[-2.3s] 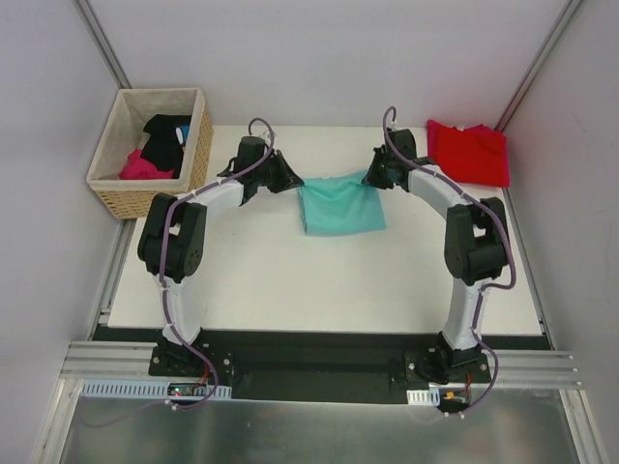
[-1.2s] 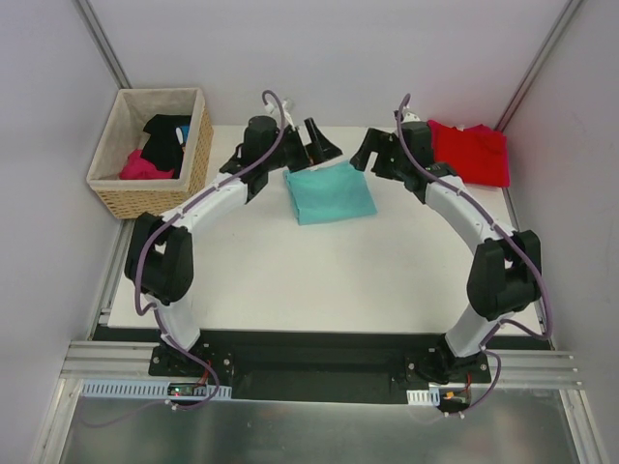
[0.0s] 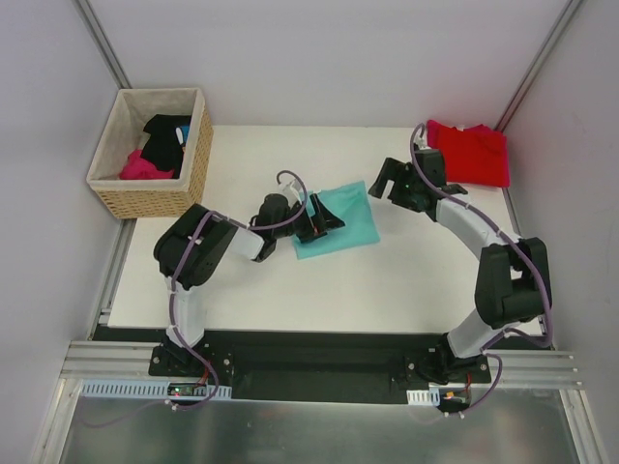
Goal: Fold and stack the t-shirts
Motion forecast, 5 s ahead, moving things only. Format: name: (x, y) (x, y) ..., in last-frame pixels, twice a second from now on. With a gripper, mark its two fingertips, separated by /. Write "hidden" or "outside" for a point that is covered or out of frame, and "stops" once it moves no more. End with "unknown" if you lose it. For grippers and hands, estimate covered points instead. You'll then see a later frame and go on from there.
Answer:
teal t-shirt: (335, 220) (334, 270) (334, 271) (334, 271) (334, 271) (337, 266) (342, 258) stops
robot's left gripper: (327, 232)/(344, 224) (325, 278)/(343, 274) (319, 242)/(342, 242) (296, 256)/(321, 252) (292, 249)/(316, 243) (296, 243)/(319, 236) (297, 243)/(320, 235) (295, 213)/(318, 209) (293, 222)/(315, 218) (288, 233)/(311, 226) (286, 236)/(308, 230)
robot's right gripper: (370, 191)/(397, 200) (362, 210)/(391, 215) (348, 239)/(378, 241) (338, 252)/(367, 256) (332, 252)/(361, 255) (341, 239)/(370, 246) (344, 228)/(371, 236) (358, 189)/(388, 196) (421, 126)/(447, 140) (425, 139)/(449, 153) (426, 147)/(445, 166)

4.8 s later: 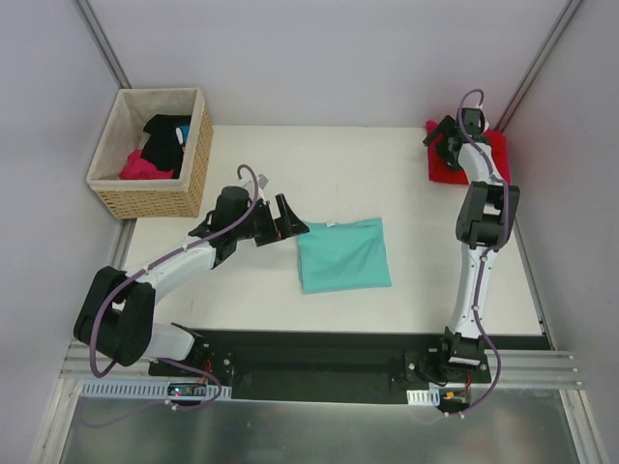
teal t-shirt: (342, 256) (342, 257) (342, 258) (341, 258) (341, 258) (343, 258) (342, 260) (331, 264) (322, 267) (314, 268) (309, 269)
folded red and pink t-shirt stack: (467, 155) (443, 171) (418, 187) (408, 194) stops
robot's left gripper: (286, 235)/(308, 228) (283, 239)/(304, 232) (277, 245)/(297, 239) (290, 273)/(310, 267) (289, 290)/(308, 279) (306, 280)/(321, 269) (309, 283)/(309, 283) (298, 285)/(298, 285) (278, 290)/(278, 290) stops
robot's right gripper: (426, 146)/(446, 164) (396, 170)/(416, 189) (370, 189)/(394, 206) (406, 190)/(438, 204) (411, 212)/(443, 225) (414, 216)/(447, 229) (414, 219)/(448, 231) (390, 234)/(420, 245) (351, 243)/(373, 253) (329, 235)/(347, 245) (333, 242)/(341, 247)

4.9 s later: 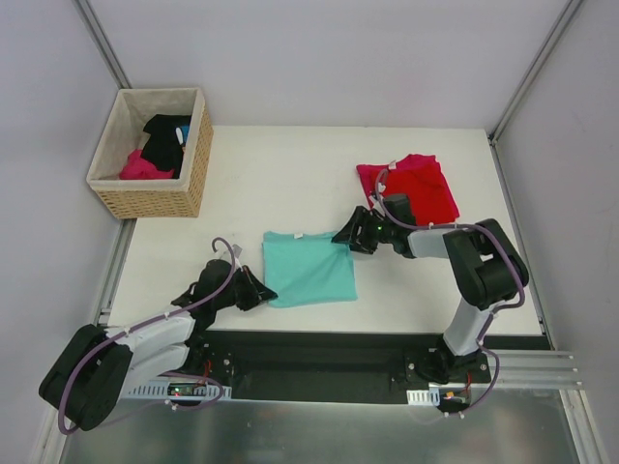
teal t-shirt: (309, 269) (309, 269) (316, 230) (343, 198) (378, 170) (400, 169) (413, 171) (420, 176) (420, 184) (418, 187) (417, 189)
robot's left gripper: (275, 294)/(276, 294) (275, 293)/(275, 293) (289, 249)/(289, 249) (308, 211)/(308, 211) (348, 188)/(348, 188) (374, 184)/(375, 184) (395, 185)/(395, 184) (397, 197)/(397, 196) (392, 207)/(392, 207) (392, 208)/(393, 208) (383, 219)/(390, 216)
robot's right gripper: (332, 240)/(343, 246) (336, 247)/(336, 247) (337, 204)/(337, 204) (375, 171)/(375, 171) (406, 144)/(406, 144) (424, 144)/(424, 144) (437, 139)/(437, 139) (437, 153)/(437, 153) (448, 161)/(448, 161) (433, 164)/(437, 170) (429, 137)/(449, 156)

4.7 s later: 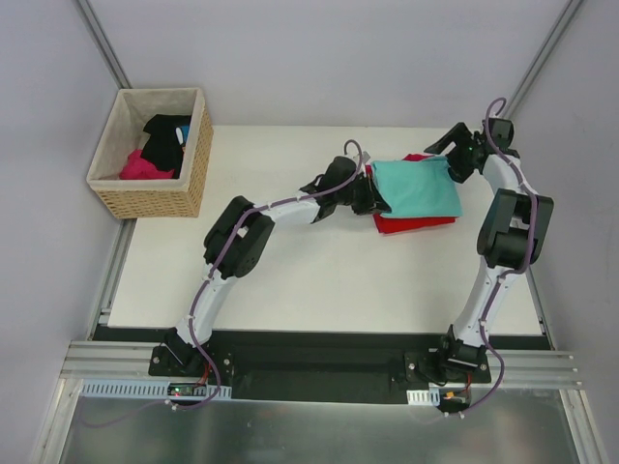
robot's left gripper: (391, 210)/(392, 210) (367, 223)/(390, 216) (374, 176)/(398, 169) (383, 183)/(403, 175) (379, 190)/(398, 181) (358, 193)/(381, 186) (284, 242)/(313, 242) (256, 253)/(285, 253) (252, 253)/(281, 252) (245, 251)/(276, 250) (242, 251)/(274, 249)
robot's right gripper: (427, 151)/(442, 171) (420, 110)/(446, 126) (411, 160)/(436, 175) (418, 163)/(442, 179) (414, 193)/(436, 211) (385, 172)/(413, 182) (375, 216)/(406, 217) (378, 238)/(410, 236) (374, 242)/(406, 239) (368, 242)/(401, 238) (367, 240)/(400, 237)

